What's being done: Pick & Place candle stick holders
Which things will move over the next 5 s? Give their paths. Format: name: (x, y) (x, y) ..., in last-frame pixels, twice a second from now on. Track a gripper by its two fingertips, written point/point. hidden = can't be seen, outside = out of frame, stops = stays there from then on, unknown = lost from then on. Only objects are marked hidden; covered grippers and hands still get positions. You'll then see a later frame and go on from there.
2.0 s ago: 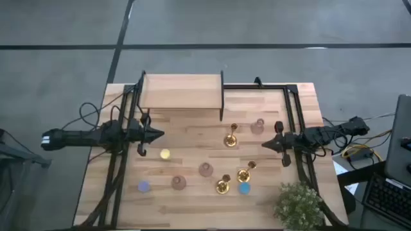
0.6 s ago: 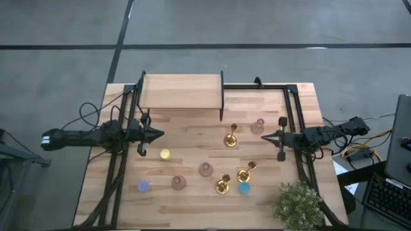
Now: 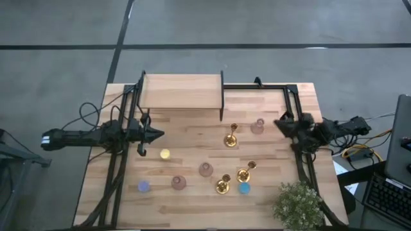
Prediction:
short gold candlestick holder: (231, 136) (231, 136) (231, 136) (231, 136) (231, 136) (231, 136) (229, 131) (227, 125) (225, 119) (224, 87) (213, 72)
robot's right gripper: (273, 121)/(273, 121) (266, 125)/(266, 124) (253, 129)/(254, 126) (238, 134)/(243, 128) (231, 134)/(236, 128) (229, 130)/(234, 125) (230, 129)/(233, 126) (230, 127)/(231, 126) (225, 111)/(225, 110) (227, 77)/(227, 76) (211, 63)/(212, 62)

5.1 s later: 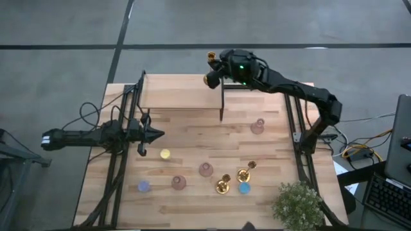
robot's right gripper: (209, 62)/(209, 61) (208, 57)/(209, 56) (210, 59)/(210, 58) (211, 63)/(213, 62) (210, 63)/(215, 60) (218, 66)/(224, 62) (220, 85)/(224, 79) (249, 127)/(249, 121) (258, 157)/(258, 151) (259, 170)/(258, 164) (258, 175)/(259, 168)

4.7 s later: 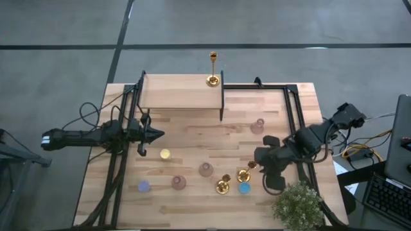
tall gold candlestick holder: (246, 172) (246, 172) (244, 165) (241, 158) (238, 149) (230, 136) (214, 128) (201, 124) (191, 122) stops
blue candle: (244, 188) (244, 188) (245, 201) (246, 214) (247, 225) stops
robot's left gripper: (166, 134)/(165, 135) (166, 134)/(165, 135) (166, 134)/(165, 135) (166, 134)/(165, 135) (166, 134)/(166, 135) (166, 134)/(166, 135) (164, 124)/(164, 125) (156, 114)/(156, 114) (177, 114)/(177, 119) (190, 114)/(191, 121) (191, 115)/(191, 119)
robot's right gripper: (260, 174)/(260, 167) (255, 175)/(256, 167) (245, 171)/(247, 165) (243, 167)/(243, 167) (236, 140)/(236, 140) (230, 126)/(230, 126) (215, 118)/(216, 118) (194, 116)/(194, 116) (184, 112)/(184, 112) stops

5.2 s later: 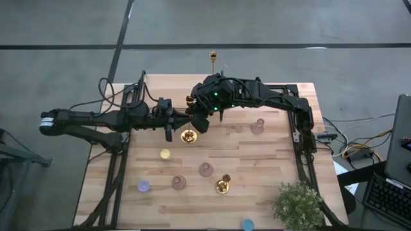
tall gold candlestick holder: (189, 122) (189, 121) (185, 104) (187, 90) (191, 77) (194, 66) stops
robot's left gripper: (191, 116)/(191, 118) (190, 114)/(190, 115) (185, 99)/(185, 100) (182, 78)/(183, 78) (192, 64)/(193, 65) (194, 62)/(195, 62) (193, 62)/(195, 63) (190, 65)/(194, 68) (179, 75)/(184, 79) (177, 80)/(181, 85) (178, 91)/(179, 96)
robot's right gripper: (186, 112)/(186, 112) (186, 111)/(187, 110) (197, 106)/(199, 100) (202, 108)/(204, 101) (204, 112)/(205, 106) (204, 111)/(205, 105) (204, 111)/(205, 105) (206, 112)/(207, 107) (226, 132)/(226, 125) (244, 163)/(242, 155) (247, 183)/(244, 174)

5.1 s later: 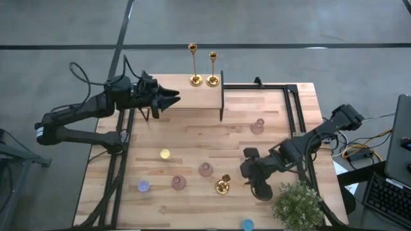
tall gold candlestick holder: (223, 184) (223, 184) (223, 185) (221, 180) (215, 160) (210, 129) (207, 117) (205, 116) (204, 116) (203, 115) (196, 108)
robot's left gripper: (178, 92)/(179, 97) (179, 97)/(178, 101) (178, 95)/(177, 99) (179, 95)/(177, 99) (179, 95)/(177, 99) (182, 96)/(182, 102) (196, 109)/(196, 115) (207, 111)/(207, 118) (207, 110)/(207, 114) (206, 111)/(206, 112) (199, 103)/(199, 104)
robot's right gripper: (245, 185)/(242, 177) (228, 184)/(227, 176) (218, 188)/(218, 182) (216, 182)/(216, 181) (210, 159)/(210, 159) (202, 125)/(202, 125) (202, 108)/(202, 108) (198, 108)/(199, 108) (198, 107)/(198, 107) (196, 105)/(196, 105) (196, 106)/(197, 103)

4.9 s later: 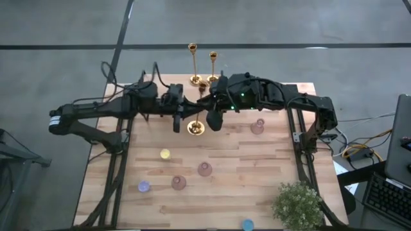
tall gold candlestick holder: (198, 111) (185, 95) (171, 76) (164, 62) (170, 64) (171, 65) stops
robot's left gripper: (201, 106)/(201, 106) (188, 90)/(188, 91) (164, 67)/(165, 68) (163, 57)/(164, 58) (169, 60)/(170, 60) (171, 61)/(172, 62) (171, 61)/(172, 62) (169, 62)/(173, 63) (161, 69)/(167, 72) (169, 80)/(173, 83) (178, 93)/(180, 97)
robot's right gripper: (196, 105)/(197, 103) (200, 114)/(203, 106) stops

